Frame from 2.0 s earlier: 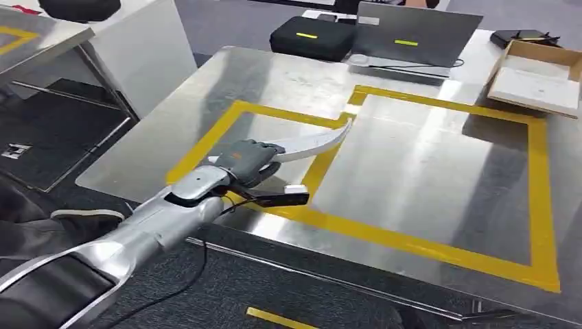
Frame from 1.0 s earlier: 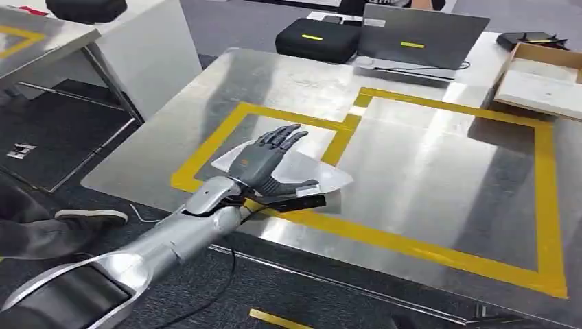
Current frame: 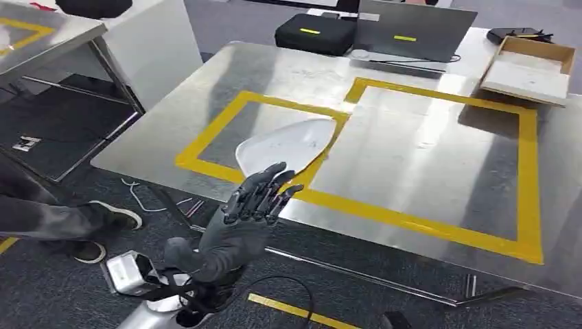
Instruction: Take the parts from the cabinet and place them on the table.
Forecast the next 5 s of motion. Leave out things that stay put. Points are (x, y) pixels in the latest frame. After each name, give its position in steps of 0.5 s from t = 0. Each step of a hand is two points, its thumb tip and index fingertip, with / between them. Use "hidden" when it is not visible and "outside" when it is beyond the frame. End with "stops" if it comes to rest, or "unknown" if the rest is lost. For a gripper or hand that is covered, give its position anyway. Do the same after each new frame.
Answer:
white curved plastic part: (286, 147) (278, 130) (268, 112) (271, 96) (280, 78) (326, 73) (382, 76) (445, 87) (517, 105) (562, 123) hidden
grey five-fingered robot hand: (173, 245)/(285, 165) (170, 258)/(283, 172) (170, 260)/(268, 177) (174, 252)/(252, 184) (159, 269)/(189, 244) outside outside outside outside outside outside
human hand on the left: outside outside outside outside outside outside (69, 114)/(62, 115) (126, 106)/(118, 108) (227, 95)/(220, 98) (266, 93)/(261, 96) (303, 88)/(298, 89)
human hand on the right: outside outside outside (38, 110)/(32, 117) (46, 101)/(41, 108) (93, 83)/(86, 88) (152, 62)/(145, 66) outside (295, 29)/(291, 35) (347, 30)/(343, 35) (428, 47)/(436, 54)

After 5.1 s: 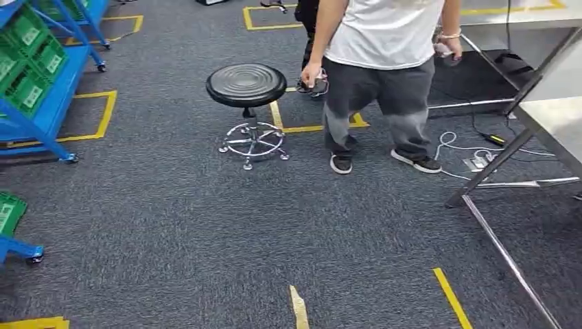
human hand on the left: (311, 86)/(306, 87) (378, 94)/(371, 95) (442, 103)/(436, 102) (509, 121)/(501, 118) (579, 153)/(573, 150) outside outside outside outside outside outside
human hand on the right: (445, 51)/(456, 59) (520, 71)/(532, 81) (577, 85)/(581, 93) outside outside outside outside outside outside outside outside

